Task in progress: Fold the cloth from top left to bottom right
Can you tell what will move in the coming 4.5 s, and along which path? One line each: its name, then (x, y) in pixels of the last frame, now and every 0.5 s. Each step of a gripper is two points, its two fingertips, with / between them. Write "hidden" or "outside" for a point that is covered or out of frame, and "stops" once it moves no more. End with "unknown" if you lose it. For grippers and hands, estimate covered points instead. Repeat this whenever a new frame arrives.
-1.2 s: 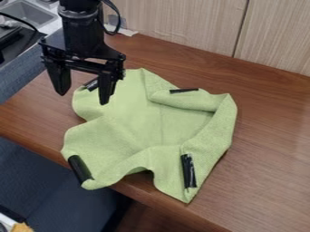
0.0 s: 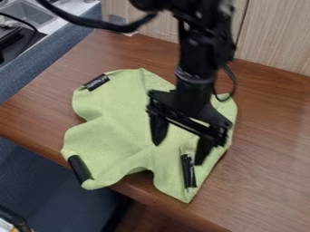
green cloth with black tape: (147, 131) (147, 131) (147, 131) (145, 130) (143, 129) (136, 129) (135, 116) (128, 110) (121, 110) (116, 110)
black robot gripper: (156, 145)/(198, 165) (164, 162)/(202, 183) (170, 174)/(197, 190) (174, 174)/(189, 183) (175, 169)/(183, 173) (156, 120)/(163, 123) (130, 73)/(137, 76) (106, 67)/(112, 70) (88, 77)/(95, 80) (75, 85)/(81, 88)

